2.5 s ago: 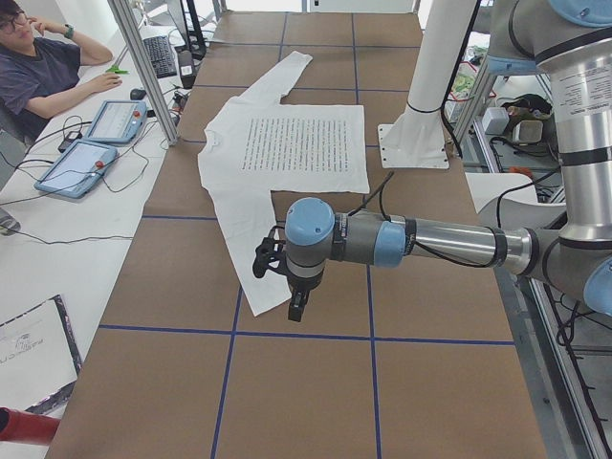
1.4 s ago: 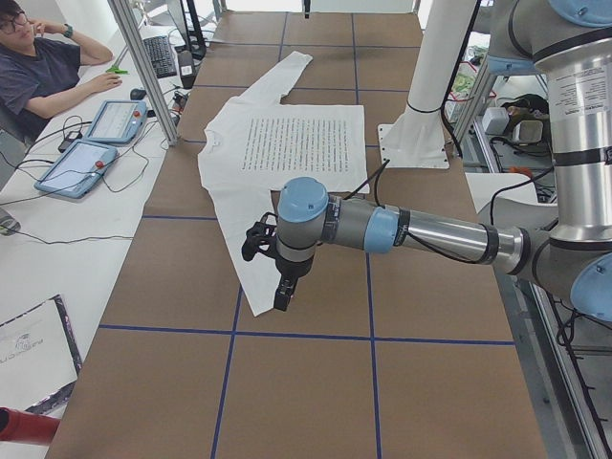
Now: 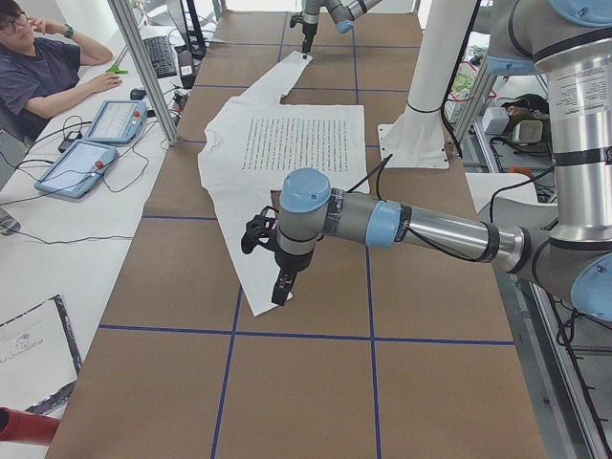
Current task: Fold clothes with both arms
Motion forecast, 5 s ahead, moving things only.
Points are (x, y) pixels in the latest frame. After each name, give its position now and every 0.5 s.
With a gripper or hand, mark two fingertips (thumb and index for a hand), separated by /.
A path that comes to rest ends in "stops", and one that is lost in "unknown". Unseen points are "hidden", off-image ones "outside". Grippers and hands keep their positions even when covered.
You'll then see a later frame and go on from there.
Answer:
human hand on the left: (33, 28)/(25, 19) (33, 26)/(26, 20) (33, 25)/(27, 21) (34, 26)/(28, 22) (35, 27)/(29, 23) (36, 28)/(30, 24) (36, 32)/(31, 27) stops
robot's right gripper: (305, 59)/(308, 53) (305, 60)/(308, 55) (302, 60)/(302, 60) (295, 59)/(295, 58) (273, 53)/(273, 53) (250, 54)/(250, 54) (237, 66)/(237, 66) (240, 89)/(240, 89) (249, 111)/(249, 111) (263, 127)/(263, 127) (279, 141)/(279, 141)

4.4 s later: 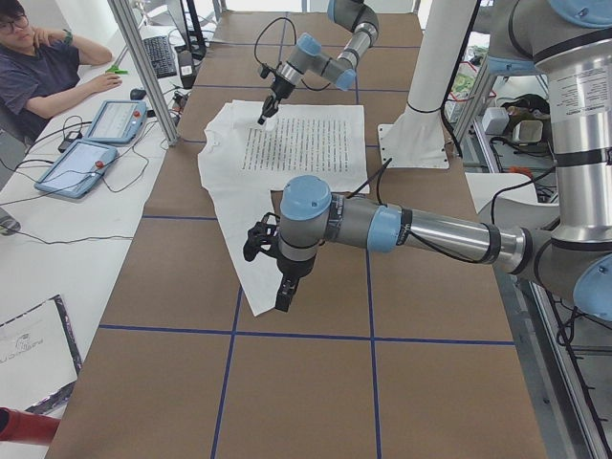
robot's left gripper: (284, 308)/(296, 277) (286, 309)/(297, 278) (286, 311)/(298, 280) (286, 312)/(298, 281) (269, 297)/(283, 267) (254, 285)/(272, 256) (254, 284)/(271, 256) (253, 284)/(271, 256) (236, 278)/(255, 251) (225, 281)/(244, 253) (235, 282)/(249, 254)
robot's right gripper: (260, 124)/(260, 124) (277, 139)/(277, 139) (290, 149)/(289, 149) (292, 151)/(289, 142) (283, 150)/(281, 137) (272, 166)/(274, 154) (271, 174)/(275, 163) (279, 181)/(281, 173) (270, 173)/(273, 164) (243, 127)/(248, 113) (239, 77)/(240, 65)

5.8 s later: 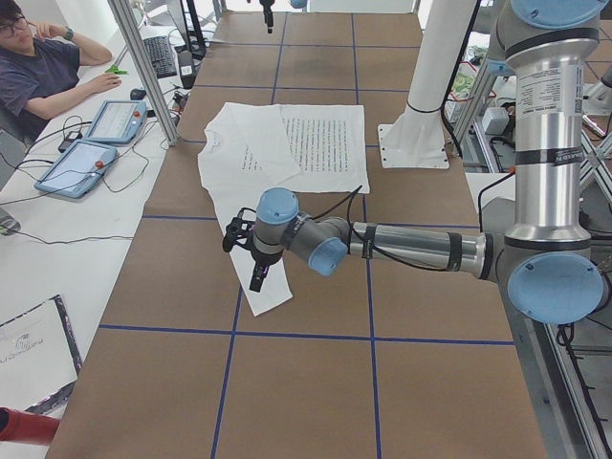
white long-sleeved printed shirt: (270, 170) (270, 170) (270, 170) (270, 170) (270, 170) (270, 170) (270, 170) (271, 168) (271, 166) (272, 164) (276, 158)
robot's left gripper: (256, 287)/(266, 259) (267, 301)/(273, 274) (277, 309)/(282, 283) (286, 304)/(291, 280) (281, 302)/(286, 280) (282, 301)/(286, 282) (283, 300)/(288, 284) (285, 290)/(286, 290) (278, 263)/(278, 262) (253, 219)/(253, 218) (242, 163)/(242, 162)
robot's right gripper: (270, 33)/(267, 24) (280, 32)/(277, 22) stops

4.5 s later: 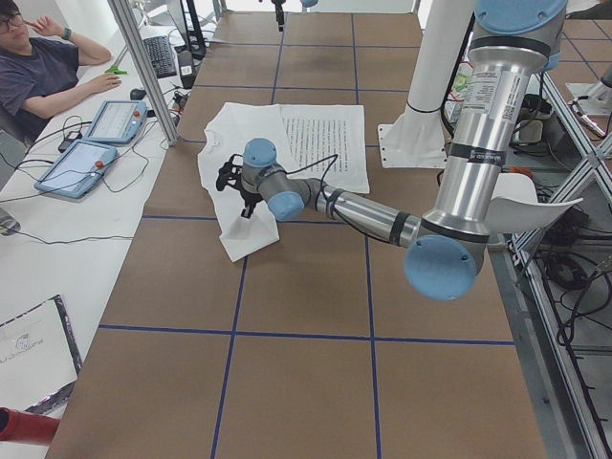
white long-sleeved printed shirt: (273, 164) (276, 157) (279, 153) (281, 151) stops
robot's left gripper: (250, 213)/(250, 213) (243, 158)/(243, 158) (260, 126)/(260, 126) (274, 110)/(274, 109) (283, 108)/(283, 108) (292, 118)/(296, 108) (289, 125)/(296, 107) (273, 137)/(279, 119) (253, 144)/(263, 126) (234, 153)/(247, 136) (224, 161)/(240, 145)
robot's right gripper: (281, 31)/(279, 22) (281, 31)/(279, 22) (281, 31)/(279, 22) (281, 31)/(279, 22) (281, 31)/(279, 22) (281, 31)/(279, 22) (277, 32)/(277, 23) (272, 37)/(272, 28) (266, 55)/(268, 45) (263, 79)/(266, 68) (258, 107)/(262, 93)

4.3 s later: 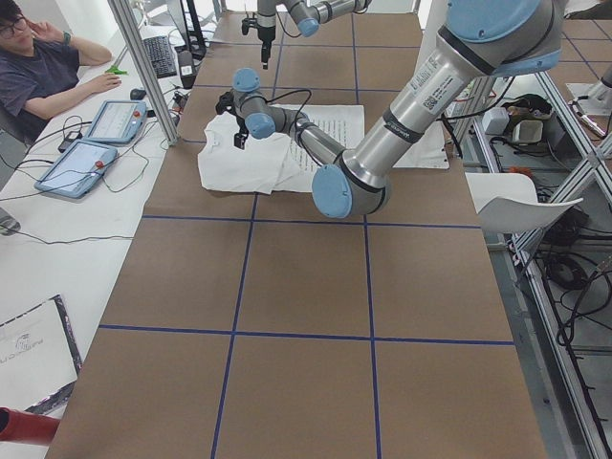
robot's left gripper: (243, 148)/(254, 131) (226, 159)/(241, 143) (223, 162)/(239, 145) (223, 162)/(239, 146) (225, 163)/(241, 146) (225, 163)/(241, 146) (225, 162)/(241, 146) (225, 161)/(241, 145) (226, 160)/(242, 144) (233, 164)/(249, 147) (270, 171)/(280, 152)
robot's right gripper: (266, 68)/(268, 57) (259, 94)/(263, 82) (260, 121)/(265, 106) (266, 137)/(271, 122) (269, 140)/(273, 125) (269, 139)/(273, 123) (272, 134)/(274, 117) (274, 119)/(275, 101) (277, 102)/(275, 84) (287, 91)/(284, 75) (303, 86)/(304, 74)

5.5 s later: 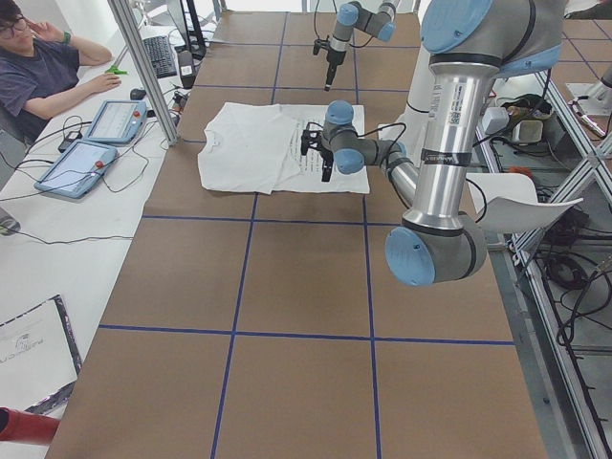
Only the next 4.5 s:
robot's left gripper: (321, 180)/(324, 160) (352, 189)/(351, 170) (360, 195)/(359, 179) (362, 193)/(362, 188) (363, 188)/(363, 188) (365, 180)/(365, 180) (365, 170)/(365, 169) stops
robot's right gripper: (325, 90)/(327, 80) (334, 92)/(336, 82) (337, 92)/(338, 81) (338, 92)/(339, 82) (338, 92)/(340, 81) (341, 93)/(343, 82) (347, 97)/(350, 89) (353, 103)/(356, 95) (356, 107)/(358, 101) (356, 110)/(357, 106)

